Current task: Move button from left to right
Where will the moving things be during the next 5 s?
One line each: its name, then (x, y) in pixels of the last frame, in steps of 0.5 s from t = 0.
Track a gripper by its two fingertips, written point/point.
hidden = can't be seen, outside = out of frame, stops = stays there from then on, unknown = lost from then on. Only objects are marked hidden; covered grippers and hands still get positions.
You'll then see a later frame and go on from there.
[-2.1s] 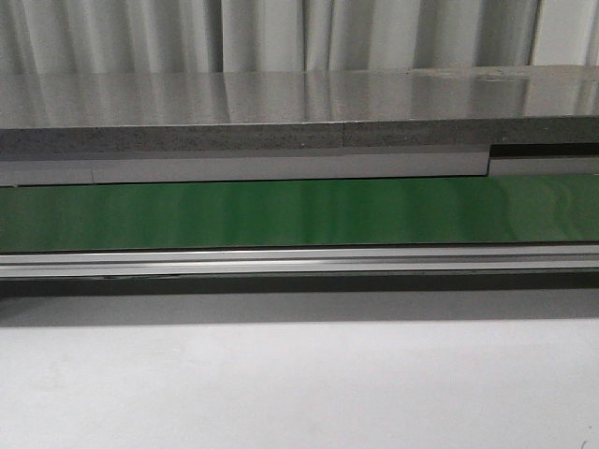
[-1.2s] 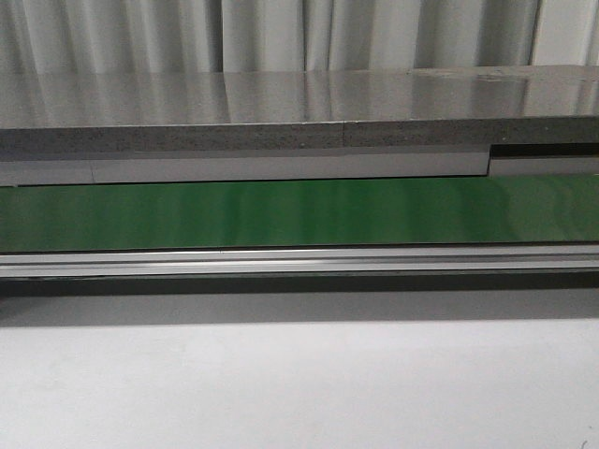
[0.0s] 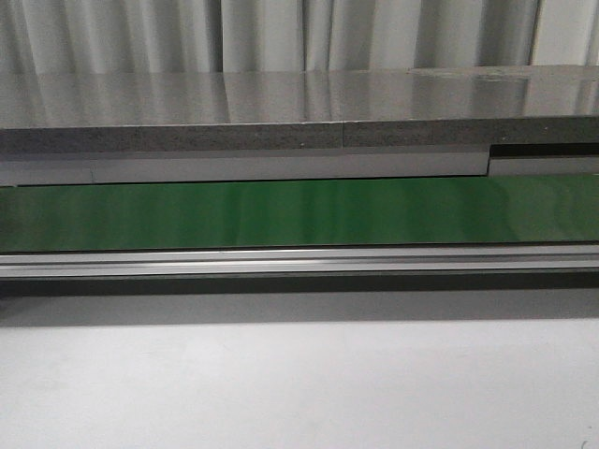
black push button with yellow cap: hidden hidden (5, 187) (22, 190) (50, 195) (79, 199) (117, 200) (158, 199) (198, 197) (238, 196) (271, 196)

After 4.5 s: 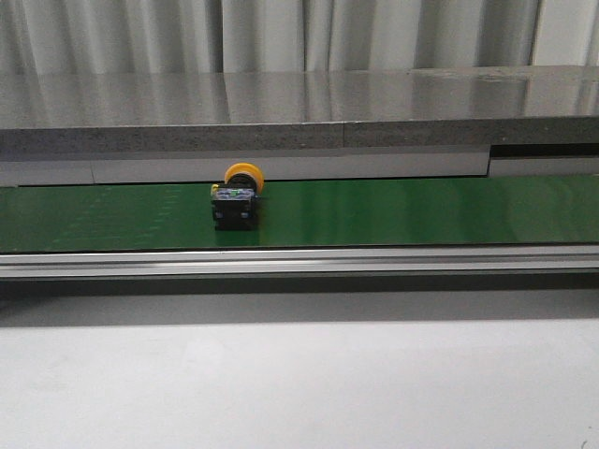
black push button with yellow cap: (238, 196) (271, 196) (305, 195) (339, 194) (378, 194) (416, 193) (451, 192) (479, 192) (484, 194) hidden hidden
robot's right gripper: outside outside outside outside outside (496, 114)/(578, 129) (455, 153)/(524, 157) (452, 196)/(509, 195) (466, 198)/(503, 196) (581, 108)/outside outside

